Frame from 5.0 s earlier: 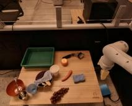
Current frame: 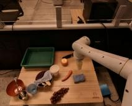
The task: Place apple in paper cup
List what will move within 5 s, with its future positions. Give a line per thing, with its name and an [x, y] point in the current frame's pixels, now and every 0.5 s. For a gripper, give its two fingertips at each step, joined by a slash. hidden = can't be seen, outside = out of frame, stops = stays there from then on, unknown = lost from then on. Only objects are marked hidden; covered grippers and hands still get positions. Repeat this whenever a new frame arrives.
robot's right gripper: [78, 68]/[73, 57] [77, 68]/[72, 57] [76, 67]/[70, 56] [76, 67]/[69, 56] [75, 66]/[68, 56] [74, 66]/[66, 56] [73, 65]/[65, 57] [72, 65]/[63, 57] [70, 64]/[62, 57] [70, 65]/[61, 57] [70, 66]/[61, 59]

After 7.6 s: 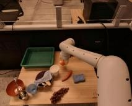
red-yellow apple: [63, 62] [60, 63] [58, 63] [56, 64] [55, 64] [57, 60] [56, 61] [56, 63] [56, 65] [55, 66] [55, 66]
robot's right gripper: [63, 63]/[62, 62] [60, 63]/[59, 63] [58, 64]/[57, 63] [56, 65]/[55, 64] [55, 65]/[54, 64] [57, 61]/[56, 61] [56, 61]/[55, 61] [56, 63]/[55, 63] [57, 66]/[53, 64] [60, 68]/[49, 63] [61, 68]/[48, 63]

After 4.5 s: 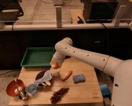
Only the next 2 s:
red-yellow apple: [55, 66] [55, 66] [55, 70] stops

